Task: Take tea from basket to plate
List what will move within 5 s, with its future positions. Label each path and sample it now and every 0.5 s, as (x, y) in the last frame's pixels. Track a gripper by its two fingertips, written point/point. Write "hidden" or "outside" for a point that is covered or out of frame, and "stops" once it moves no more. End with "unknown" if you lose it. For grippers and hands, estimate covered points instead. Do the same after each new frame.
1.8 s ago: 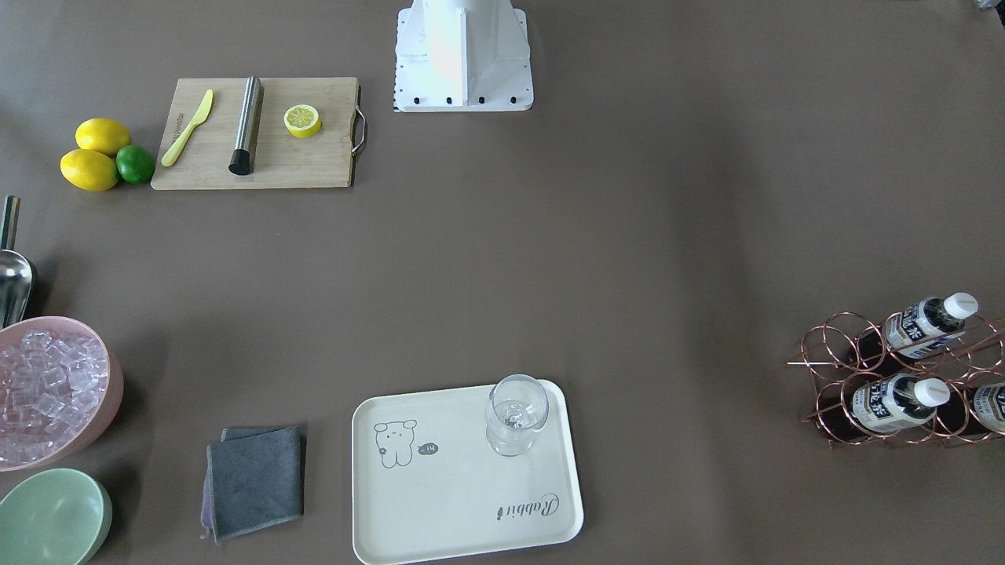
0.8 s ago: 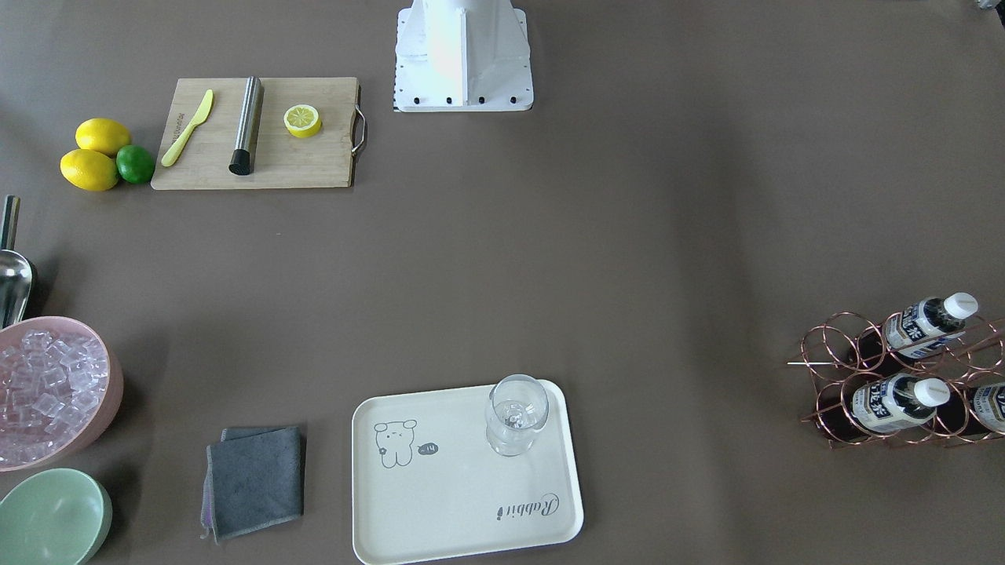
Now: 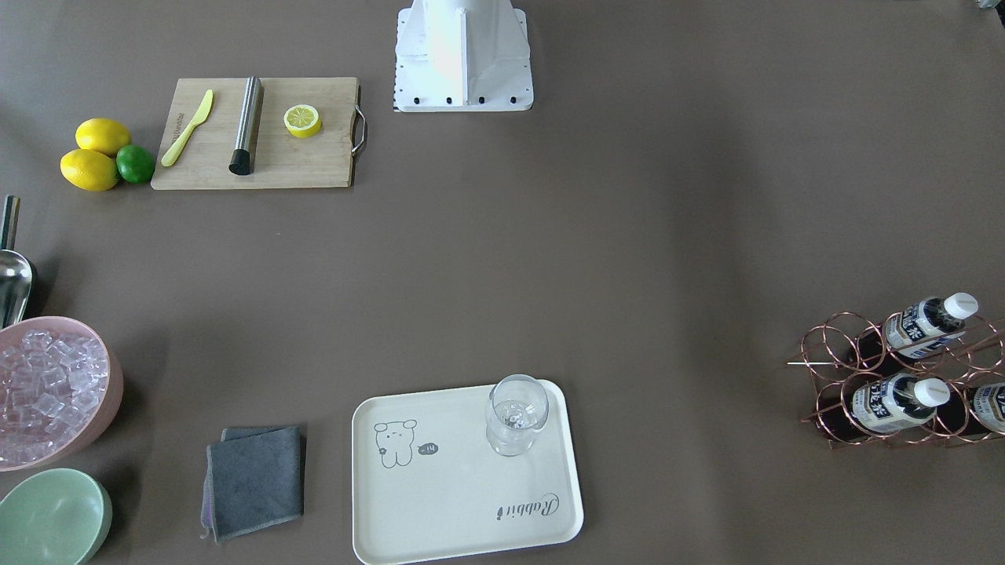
robot's left gripper: outside outside outside outside outside outside outside outside outside outside outside/(1001, 272)

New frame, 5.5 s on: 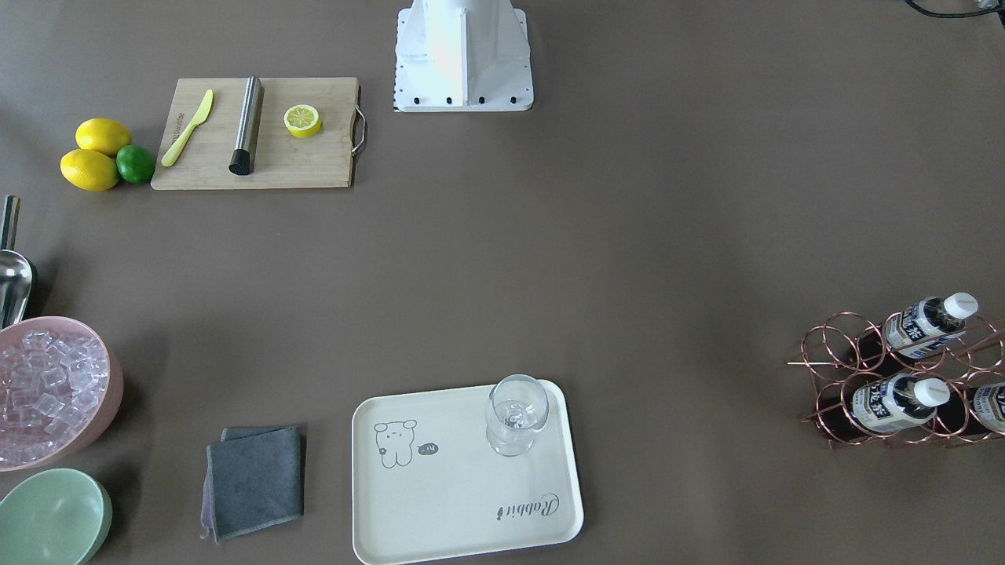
copper wire basket: (911, 378) (917, 371) (924, 364) (884, 341) (805, 304) (726, 267) (635, 242) (566, 229) (527, 228) (502, 224) (481, 219)
white-capped tea bottle: (881, 408) (891, 404) (901, 399) (857, 374) (767, 332) (677, 290) (584, 262) (516, 249) (481, 252) (452, 246) (425, 238)
white-capped tea bottle: (909, 334) (920, 330) (931, 325) (894, 304) (816, 269) (738, 234) (646, 210) (574, 197) (532, 196) (505, 191) (481, 186)
white-capped tea bottle: (989, 408) (994, 400) (1000, 391) (959, 371) (881, 340) (803, 309) (709, 279) (639, 259) (601, 248) (572, 243) (546, 239)
robot's left gripper: outside/(1001, 288) outside outside outside (944, 261)/(932, 244) (825, 220)/(818, 204) (715, 182)/(710, 167) (602, 147)/(599, 133) (541, 145)/(536, 131) (521, 161)/(516, 146) (488, 153)/(483, 139)
robot's right gripper: outside outside outside outside outside outside outside (40, 219)/outside (79, 235)/(6, 283) (174, 223)/(112, 282) (253, 206)/(207, 269)

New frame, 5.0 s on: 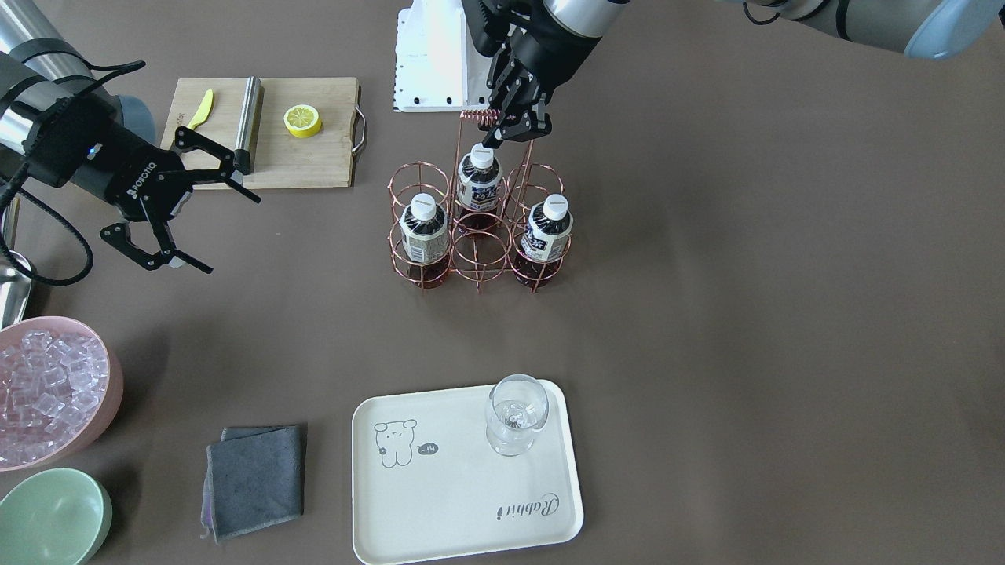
robot's right gripper: (258, 206)/(213, 269) (291, 210)/(251, 272) (358, 201)/(323, 260) (412, 178)/(381, 235) (428, 173)/(397, 230) (428, 181)/(397, 236) (442, 187)/(410, 241) (447, 195)/(422, 237) (446, 208)/(434, 227) (459, 177)/(447, 197) (449, 171)/(435, 192)

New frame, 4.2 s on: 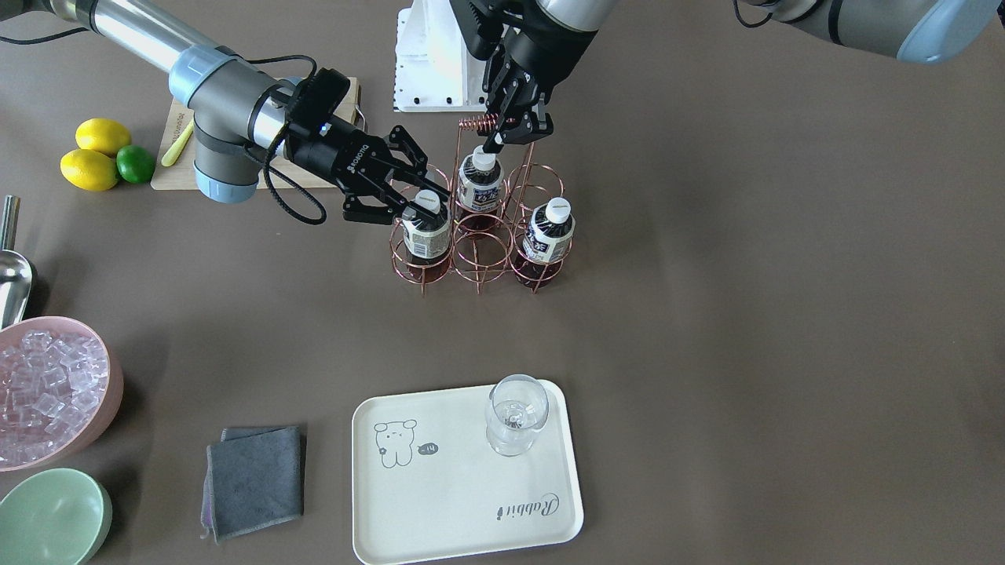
copper wire basket: (480, 221) (481, 223) (482, 224) (482, 226) (482, 226) (489, 230) (500, 235) (511, 241) (609, 262) (716, 284) (822, 306)
white-capped tea bottle: (426, 234) (420, 231) (415, 228) (410, 224) (380, 274) (375, 328) (384, 384) (393, 441) (392, 454) (392, 462) (391, 470)
white-capped tea bottle: (480, 187) (480, 189) (479, 192) (479, 195) (479, 196) (488, 200) (503, 206) (517, 211) (615, 231) (722, 253) (829, 274)
white-capped tea bottle: (546, 240) (547, 240) (549, 240) (550, 240) (550, 240) (561, 245) (579, 252) (597, 260) (697, 284) (803, 309) (908, 335)
robot's left gripper: (483, 158)/(478, 144) (482, 158)/(477, 144) (483, 158)/(477, 144) (483, 158)/(477, 144) (484, 159)/(478, 145) (485, 159)/(479, 145) (497, 163)/(490, 148) (547, 173)/(539, 157) (702, 209)/(691, 193) (839, 232)/(827, 216) (930, 244)/(919, 229)
robot's right gripper: (449, 199)/(438, 218) (460, 167)/(448, 188) (441, 174)/(426, 196) (433, 173)/(416, 196) (400, 218)/(379, 242) (398, 311)/(373, 335) (412, 412)/(384, 436) (399, 449)/(370, 472) (398, 463)/(370, 483) (396, 473)/(368, 491) (404, 485)/(376, 502)

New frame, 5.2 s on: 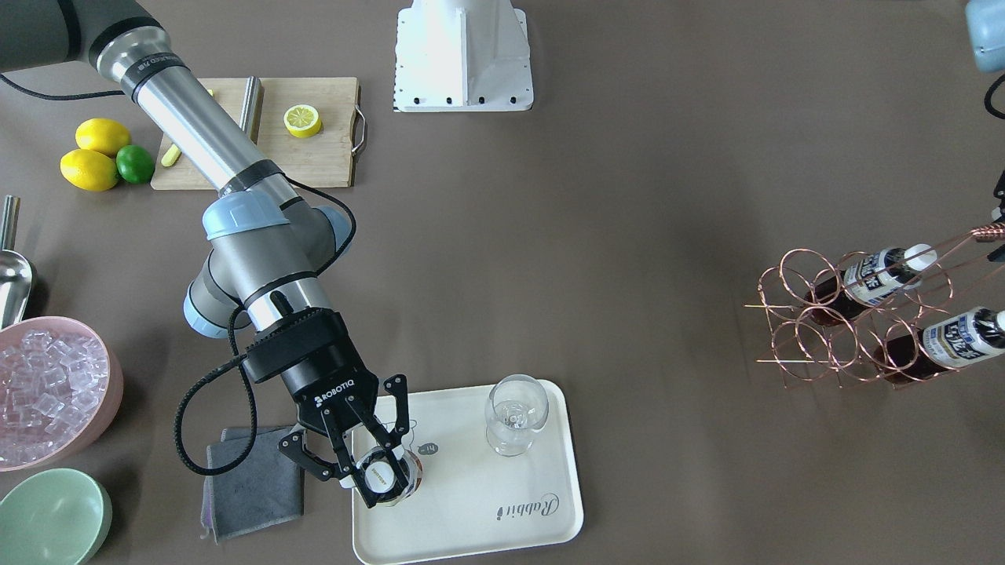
copper wire basket: (860, 314) (887, 319) (913, 323) (932, 327) (930, 330) (925, 332) (918, 333) stops
white-capped tea bottle: (391, 472) (394, 465) (398, 459) (399, 451) (394, 443) stops
white-capped tea bottle: (868, 282) (898, 287) (927, 291) (949, 294) (950, 296) (945, 298) (938, 299) (930, 301) stops
white-capped tea bottle: (947, 344) (967, 348) (987, 353) (1002, 357) (1002, 359) (999, 358) (993, 357) stops
robot's left gripper: (967, 250)/(957, 235) outside outside outside outside outside outside outside outside outside outside
robot's right gripper: (404, 487)/(376, 504) (409, 481)/(382, 498) (417, 473)/(391, 490) (429, 463)/(396, 485) (446, 440)/(379, 485) (444, 416)/(372, 468) (441, 368)/(371, 426) (406, 320)/(336, 378) (363, 267)/(293, 319) (234, 271)/(147, 303) outside

